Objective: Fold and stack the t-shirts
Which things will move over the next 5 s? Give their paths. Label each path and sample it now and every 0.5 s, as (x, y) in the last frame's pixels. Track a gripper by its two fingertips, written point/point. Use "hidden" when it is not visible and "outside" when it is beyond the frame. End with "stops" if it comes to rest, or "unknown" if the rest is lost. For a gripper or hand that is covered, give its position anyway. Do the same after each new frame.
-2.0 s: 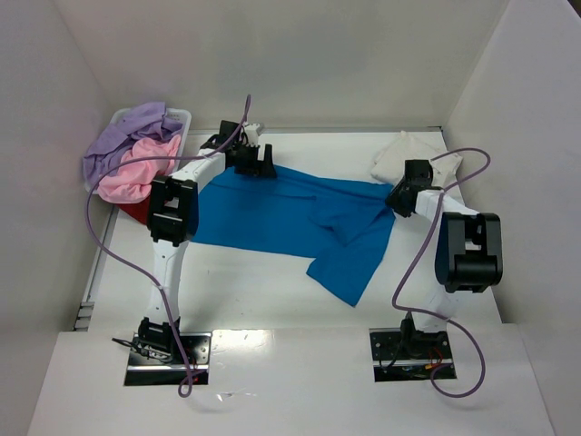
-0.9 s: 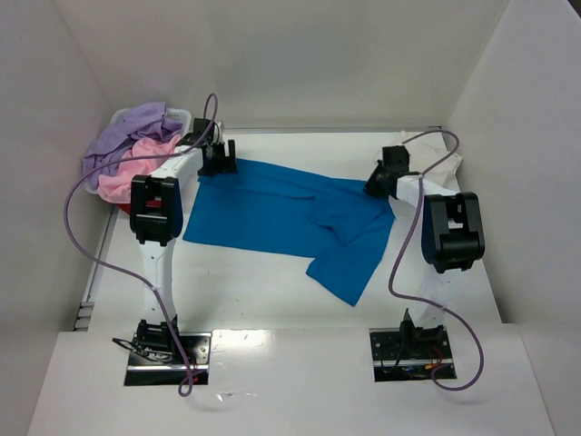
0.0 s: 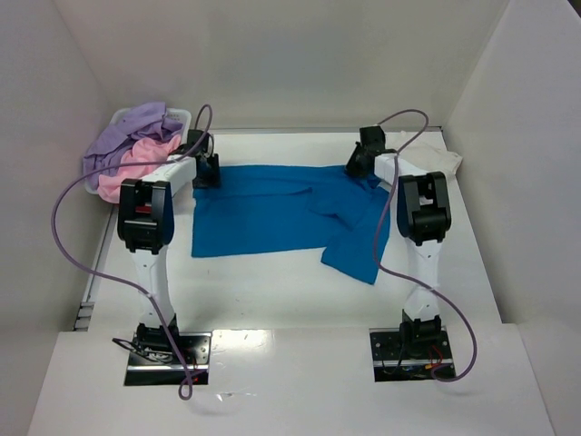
blue t-shirt: (296, 213) (289, 217) stops
robot's left gripper: (206, 188)/(217, 187) (195, 190)/(207, 189) (194, 187)/(211, 185) (206, 170)/(229, 169) (218, 181)/(239, 180) (221, 183)/(241, 183) (221, 183)/(241, 183) (221, 183)/(241, 183) (220, 183)/(241, 183) (220, 184)/(241, 183) (216, 187)/(240, 187)
robot's right gripper: (345, 172)/(348, 173) (342, 183)/(345, 184) (343, 184)/(353, 188) (359, 168)/(361, 168) (360, 186)/(361, 187) (363, 161)/(364, 162) (351, 189)/(351, 189) (352, 189)/(352, 189) (353, 184)/(353, 184) (354, 176)/(354, 176) (345, 169)/(360, 174)

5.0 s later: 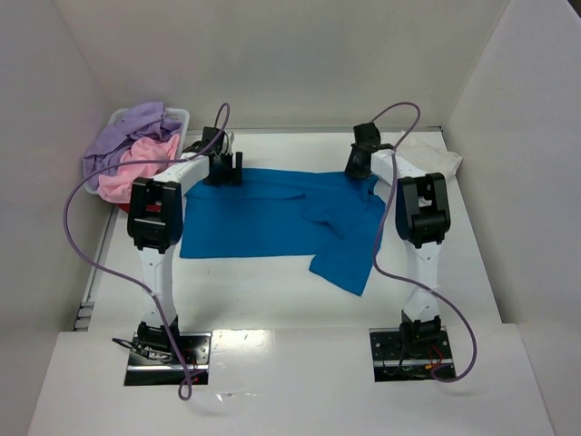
blue t-shirt: (287, 219) (287, 219) (287, 219) (287, 219) (287, 219) (287, 219) (287, 219) (287, 219) (287, 218) (287, 211) (285, 201)
robot's left gripper: (220, 185)/(241, 185) (202, 175)/(229, 170) (187, 228)/(211, 212) (181, 229)/(204, 212) (179, 237)/(202, 219) (176, 241)/(194, 227) (173, 255)/(192, 240) (177, 254)/(188, 245) (182, 252)/(182, 252) (178, 207)/(178, 207) (184, 189)/(184, 189)
robot's right gripper: (348, 175)/(353, 177) (355, 159)/(380, 173) (354, 226)/(377, 244) (353, 252)/(379, 268) (361, 260)/(369, 264) (363, 260)/(365, 261) (361, 257)/(364, 258) (361, 256)/(363, 258) (361, 255)/(363, 256) (362, 218)/(362, 218) (364, 186)/(364, 186)

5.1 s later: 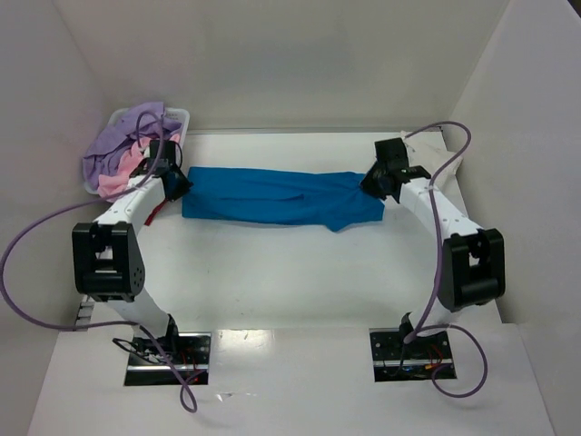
robot's left gripper: (184, 192)/(184, 192) (183, 184)/(183, 184) (187, 178)/(187, 178) (191, 172)/(208, 164) (249, 173)/(271, 176) (248, 188)/(271, 192) (246, 197)/(269, 202) (245, 201)/(268, 207) (244, 202)/(268, 207) (245, 198)/(269, 202) (247, 188)/(271, 190)
robot's right gripper: (364, 189)/(364, 189) (367, 179)/(367, 179) (360, 176)/(360, 177) (349, 159)/(366, 169) (328, 178)/(347, 186) (322, 199)/(340, 207) (331, 208)/(335, 210) (327, 179)/(327, 179) (318, 163)/(333, 169) (339, 166)/(360, 175) (339, 206)/(358, 214)

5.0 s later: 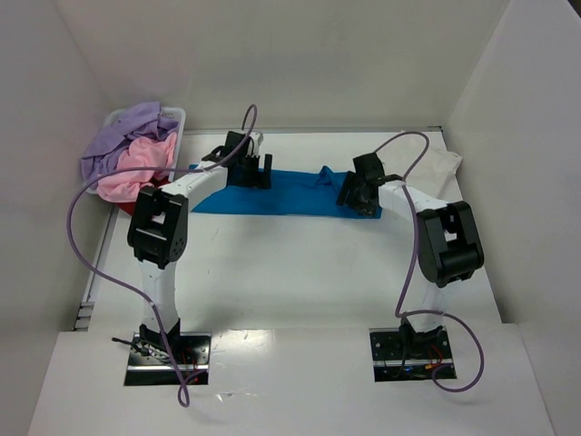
blue t-shirt: (281, 193) (281, 193) (281, 193) (281, 192) (282, 192) (282, 192) (282, 192) (284, 194) (288, 208) (293, 231) (295, 246)
robot's left gripper: (246, 184)/(270, 187) (246, 192)/(270, 193) (246, 192)/(270, 194) (246, 192)/(270, 194) (246, 192)/(269, 194) (217, 169)/(238, 179) (227, 184)/(245, 200) (230, 188)/(248, 205) (242, 227)/(263, 241) (265, 255)/(287, 268) (267, 269)/(289, 279)
robot's right gripper: (339, 205)/(359, 213) (338, 199)/(356, 207) (342, 204)/(348, 206) (345, 174)/(348, 175) (337, 161)/(358, 169) (338, 158)/(364, 170) (338, 173)/(364, 185) (340, 170)/(367, 181) (341, 170)/(368, 181) (338, 198)/(365, 209) (334, 212)/(360, 221)

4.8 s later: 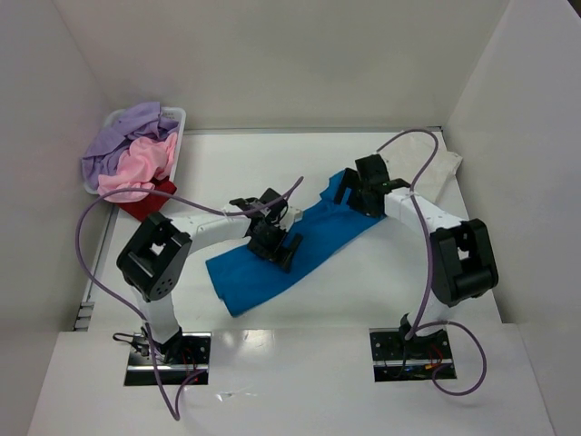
blue t-shirt: (296, 243) (292, 249) (281, 247) (276, 240) (284, 231) stops
robot's left gripper: (266, 260)/(288, 272) (266, 270)/(288, 280) (266, 269)/(288, 279) (269, 272)/(291, 281) (292, 270)/(313, 278) (290, 231)/(313, 242) (247, 240)/(273, 241) (242, 261)/(267, 259) (246, 290)/(272, 290) (250, 303)/(276, 301) (246, 315)/(272, 310)
robot's right gripper: (337, 202)/(363, 212) (333, 209)/(359, 218) (310, 191)/(335, 198) (275, 169)/(300, 175) (267, 157)/(292, 161) (296, 149)/(322, 155) (326, 203)/(352, 212) (316, 256)/(340, 264) (306, 286)/(332, 291) (303, 296)/(326, 300) (302, 306)/(323, 311)

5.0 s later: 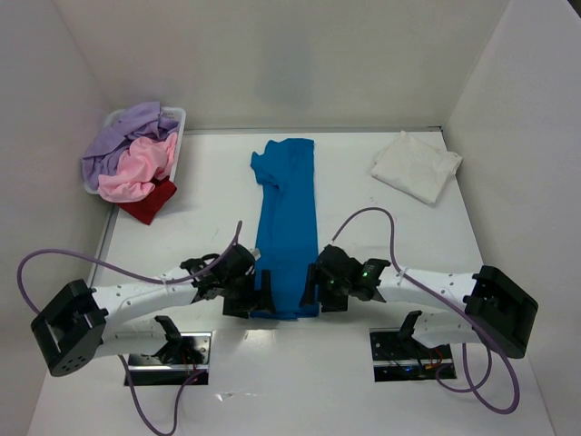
blue t-shirt: (286, 230) (286, 230) (286, 230) (286, 230) (286, 226) (287, 207) (287, 200) (287, 196) stops
robot's left gripper: (249, 316)/(275, 313) (238, 319)/(263, 312) (247, 312)/(267, 306) (256, 310)/(260, 308) (261, 298)/(261, 298) (267, 256)/(267, 256) (263, 222)/(263, 222) (263, 207)/(263, 207) (261, 204)/(263, 204) (253, 189)/(271, 187) (253, 202)/(273, 202)
robot's right gripper: (301, 304)/(322, 309) (304, 307)/(322, 311) (306, 306)/(321, 310) (314, 309)/(316, 309) (313, 292)/(313, 292) (323, 238)/(323, 238) (317, 216)/(317, 216) (314, 201)/(314, 201) (314, 194)/(314, 194) (307, 188)/(321, 193) (311, 181)/(326, 186)

